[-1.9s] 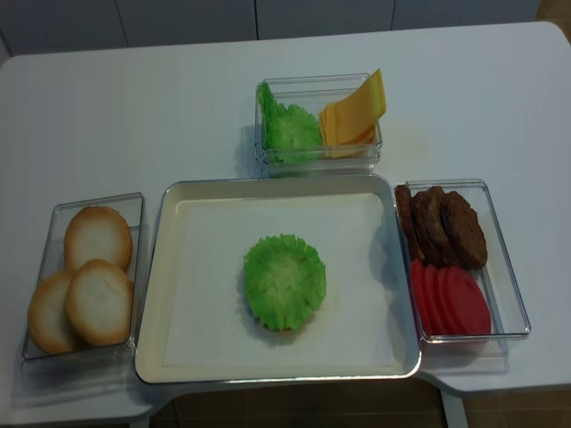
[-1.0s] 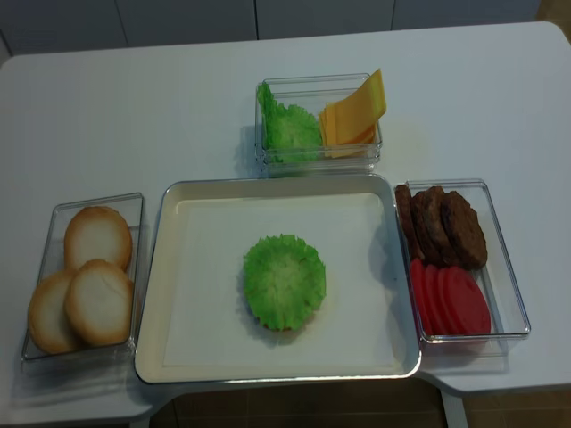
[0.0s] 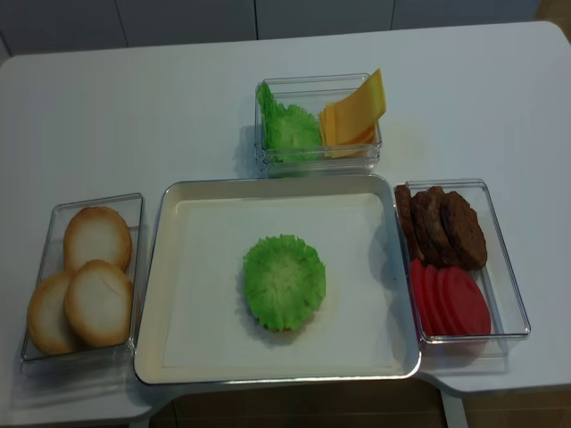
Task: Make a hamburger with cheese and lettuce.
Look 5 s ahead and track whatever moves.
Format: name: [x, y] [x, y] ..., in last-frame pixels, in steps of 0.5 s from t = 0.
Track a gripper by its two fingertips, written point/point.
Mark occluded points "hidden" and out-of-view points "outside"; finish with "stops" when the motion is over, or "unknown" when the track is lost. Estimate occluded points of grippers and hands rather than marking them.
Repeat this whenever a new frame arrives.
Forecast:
black robot gripper: outside outside outside [463, 228]/[524, 225] [403, 275]/[451, 265] [401, 287]/[444, 273] [401, 291]/[439, 276] [403, 291]/[435, 279] [406, 291]/[432, 281] [409, 291]/[428, 283] [401, 288]/[426, 278]

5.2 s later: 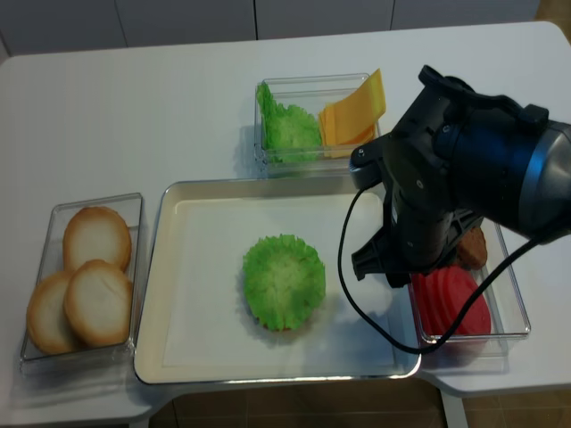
red tomato slice: [421, 296] [421, 296] [421, 296] [421, 296] [423, 296] [430, 296] [440, 289] [451, 268] [414, 225] [328, 230] [308, 247]
black robot gripper: [397, 286]/[426, 276] [398, 285]/[425, 275] [399, 284]/[424, 275] [401, 283]/[423, 275] [406, 285]/[424, 279] [417, 280]/[427, 277] [428, 269]/[439, 266] [447, 242]/[460, 239] [413, 200]/[425, 197] [314, 219]/[322, 213] [291, 236]/[300, 230]

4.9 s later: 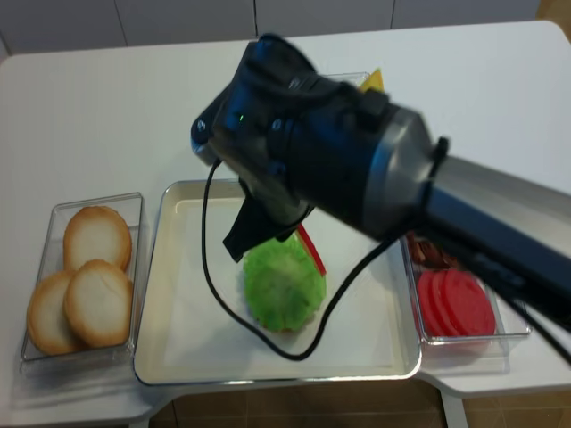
red tomato slice: [308, 246] [309, 254] [309, 256] [305, 257] [304, 256] [303, 256] [298, 262] [290, 271] [284, 280] stops
black robot gripper: [291, 235]/[300, 229] [293, 242]/[301, 237] [294, 246]/[302, 240] [289, 244]/[297, 239] [288, 244]/[296, 238] [287, 247]/[296, 241] [274, 265]/[293, 247] [253, 292]/[290, 254] [246, 307]/[295, 258] [261, 284]/[309, 240] [345, 182]/[386, 165]

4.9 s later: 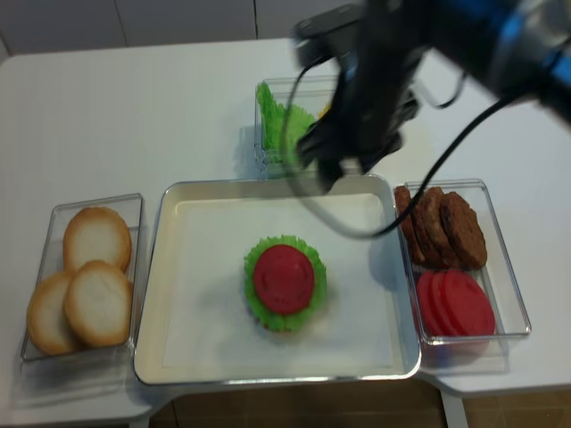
black robot gripper: [326, 190]/[366, 171] [444, 138]/[489, 133] [506, 213]/[557, 206] outside outside outside outside outside outside outside outside

